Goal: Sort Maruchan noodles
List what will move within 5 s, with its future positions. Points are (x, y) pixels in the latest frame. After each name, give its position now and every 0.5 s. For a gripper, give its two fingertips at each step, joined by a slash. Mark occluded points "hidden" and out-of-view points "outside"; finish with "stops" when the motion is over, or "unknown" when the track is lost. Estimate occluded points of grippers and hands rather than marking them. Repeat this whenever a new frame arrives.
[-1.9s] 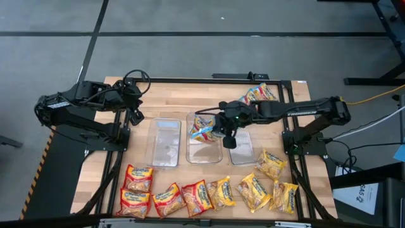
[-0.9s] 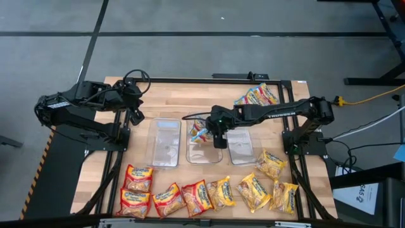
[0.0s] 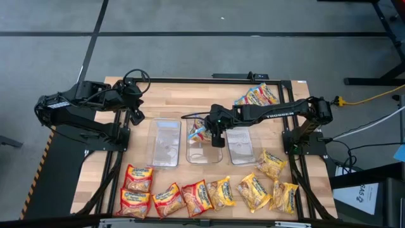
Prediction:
blue noodle packet: (251, 103) (251, 103) (251, 103) (251, 103) (251, 103) (248, 103) (248, 102) (247, 101) (240, 98) (216, 108) (205, 132)
robot's right gripper: (206, 129)/(206, 129) (205, 130)/(205, 128) (201, 121)/(202, 117) (250, 83)/(252, 80) (259, 100)/(262, 99) (252, 99)/(257, 97) (251, 100)/(257, 97) (251, 100)/(253, 99) (243, 92)/(243, 92) (222, 105)/(222, 105) (207, 131)/(207, 131)

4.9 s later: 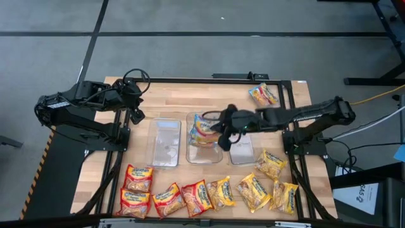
blue noodle packet: (206, 130) (203, 140) (202, 143) (202, 149) stops
blue noodle packet: (263, 96) (263, 96) (263, 96) (263, 96) (263, 96) (263, 96) (263, 96) (263, 96) (258, 97) (245, 95) (224, 103)
robot's right gripper: (210, 128)/(210, 128) (205, 139)/(205, 139) (205, 144)/(205, 144) (203, 146)/(204, 144) (215, 106)/(216, 104) (268, 92)/(271, 91) (261, 94)/(264, 94) (259, 98)/(265, 98) (256, 102)/(256, 102) (245, 101)/(245, 101) (224, 98)/(224, 98)

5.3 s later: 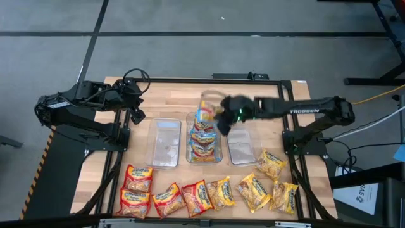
blue noodle packet: (209, 111) (202, 134) (202, 141) (203, 145) (203, 149) (203, 153) (202, 158) stops
robot's right gripper: (215, 117)/(215, 117) (209, 138)/(209, 138) (203, 147)/(203, 147) (209, 151)/(209, 151) (208, 155)/(208, 155) (207, 160)/(207, 160) (202, 164)/(205, 158) (200, 151)/(203, 147) (200, 157)/(202, 152) (201, 162)/(203, 158) (207, 142)/(210, 137)

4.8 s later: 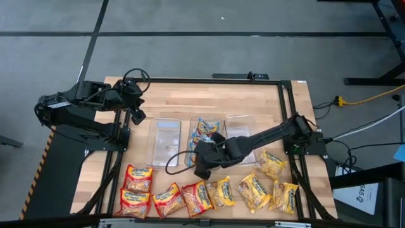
yellow noodle packet: (270, 165) (270, 165) (270, 165) (270, 164) (271, 165) (273, 157) (267, 139) (252, 129) (240, 136) stops
robot's left gripper: (145, 101)/(145, 101) (145, 101)/(145, 101) (149, 107)/(149, 107) stops
robot's right gripper: (200, 156)/(202, 152) (223, 136)/(225, 131) (272, 148)/(276, 145) (275, 161)/(278, 159) (270, 165)/(273, 163) (274, 162)/(274, 162) (274, 134)/(274, 134) (259, 116)/(259, 116) (244, 123)/(245, 122) (240, 135)/(242, 129) (240, 130)/(241, 124)

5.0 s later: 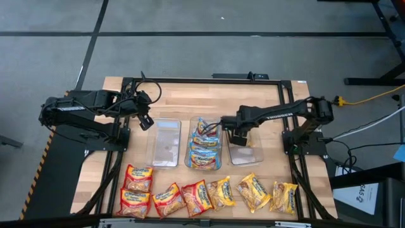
yellow noodle packet: (240, 136) (240, 136) (240, 136) (240, 136) (240, 136) (240, 134) (239, 127) (239, 123) stops
robot's right gripper: (240, 130)/(241, 124) (239, 132)/(241, 127) (241, 130)/(241, 130) (240, 133)/(241, 131) (237, 135)/(238, 131) (240, 132)/(240, 132) (240, 126)/(240, 126) (240, 119)/(240, 119) (237, 119)/(237, 118) (240, 123)/(241, 120) (249, 137)/(251, 134)

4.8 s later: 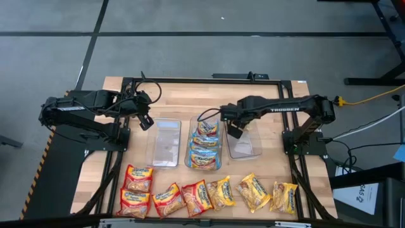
yellow noodle packet: (254, 193) (254, 193) (254, 193) (254, 193) (253, 193) (252, 194) (251, 192) (247, 182) (245, 146) (244, 130) (244, 123)
robot's right gripper: (240, 121)/(241, 118) (269, 159)/(270, 155) (272, 183)/(273, 180) (260, 187)/(262, 184) (258, 189)/(262, 186) (256, 191)/(259, 188) (257, 188)/(257, 188) (249, 185)/(249, 185) (250, 146)/(250, 146) (252, 118)/(252, 118) (246, 123)/(246, 123)

